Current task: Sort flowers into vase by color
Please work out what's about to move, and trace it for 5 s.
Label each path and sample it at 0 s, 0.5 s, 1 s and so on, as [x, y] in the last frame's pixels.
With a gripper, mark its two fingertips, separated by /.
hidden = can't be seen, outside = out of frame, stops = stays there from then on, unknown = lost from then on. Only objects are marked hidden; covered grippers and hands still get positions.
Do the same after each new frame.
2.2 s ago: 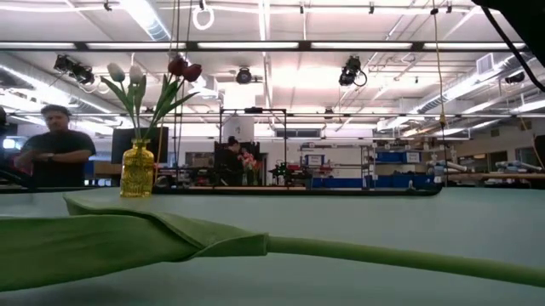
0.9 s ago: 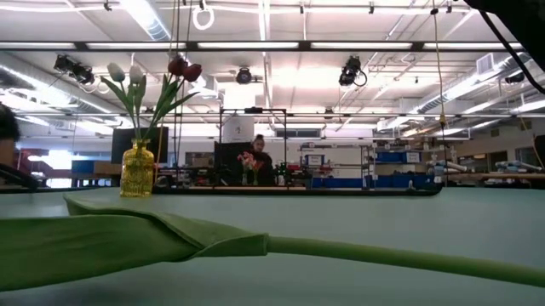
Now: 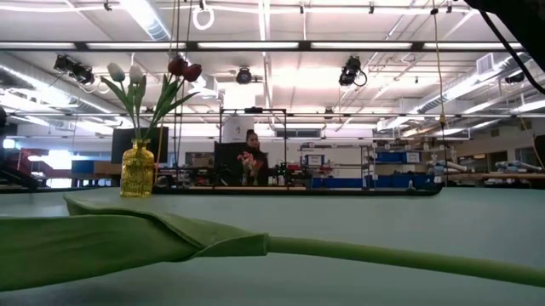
flower with thin green stem: hidden hidden [119, 25] [118, 25] [131, 29] [145, 36] [154, 41] hidden hidden hidden hidden
robot's right gripper: outside outside outside outside outside outside outside outside outside/[364, 6] [362, 4]/[361, 11] [361, 4]/[361, 11]

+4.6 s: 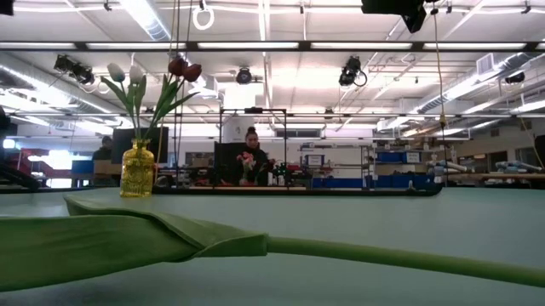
robot's left gripper: outside outside outside outside outside outside outside outside outside outside [228, 3]/outside
robot's right gripper: [361, 4]/[361, 11] [362, 4]/[361, 11] [361, 4]/[361, 11] [361, 4]/[361, 11] [361, 3]/[361, 10] [361, 3]/[361, 10] [361, 3]/[361, 10] [361, 3]/[361, 10] [361, 3]/[361, 10] [361, 3]/[361, 10] outside

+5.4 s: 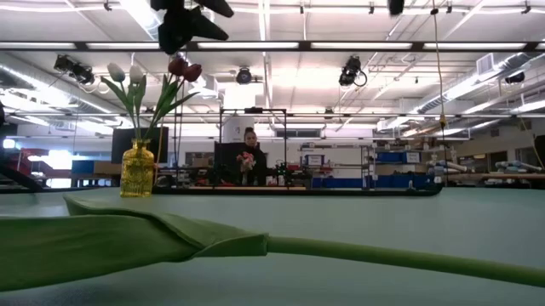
pink tulip with green stem and leaves: [179, 245] [179, 245] [179, 245] [209, 208] [246, 161] [269, 96] [268, 28] [263, 11] [253, 11] [253, 14] [254, 16]
robot's left gripper: [228, 37]/[233, 15] [197, 62]/[200, 46] [176, 76]/[175, 63] [176, 75]/[173, 62] [175, 75]/[172, 62] [190, 44]/[191, 27] [211, 15]/outside outside outside outside outside
robot's right gripper: outside [283, 59]/[286, 73] [193, 97]/[206, 120] [259, 239]/[276, 258] [268, 263]/[271, 266] [262, 98]/[263, 99] [254, 7]/[255, 8] outside outside outside outside

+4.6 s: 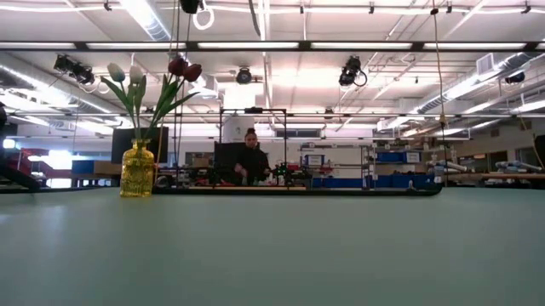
pink tulip with green stem and leaves: [254, 15] [254, 17] [214, 32] [194, 40] hidden hidden hidden hidden hidden hidden hidden

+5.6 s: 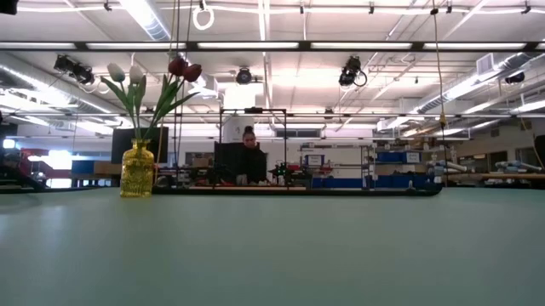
robot's left gripper: outside outside outside outside outside outside outside outside outside outside [141, 3]/[141, 1]

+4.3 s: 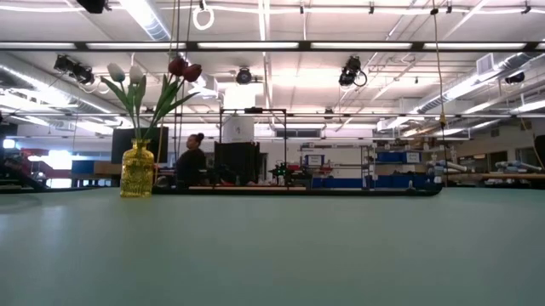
robot's left gripper: outside outside [145, 21]/[145, 21] [141, 25]/[141, 25] [132, 42]/[132, 42] [137, 65]/[137, 65] [139, 69]/[139, 69] stops
robot's right gripper: outside outside [436, 7]/[432, 18] [433, 51]/[430, 60] [427, 73]/[426, 81] [425, 85]/[423, 93] [424, 87]/[423, 94] [426, 85]/[423, 92] stops

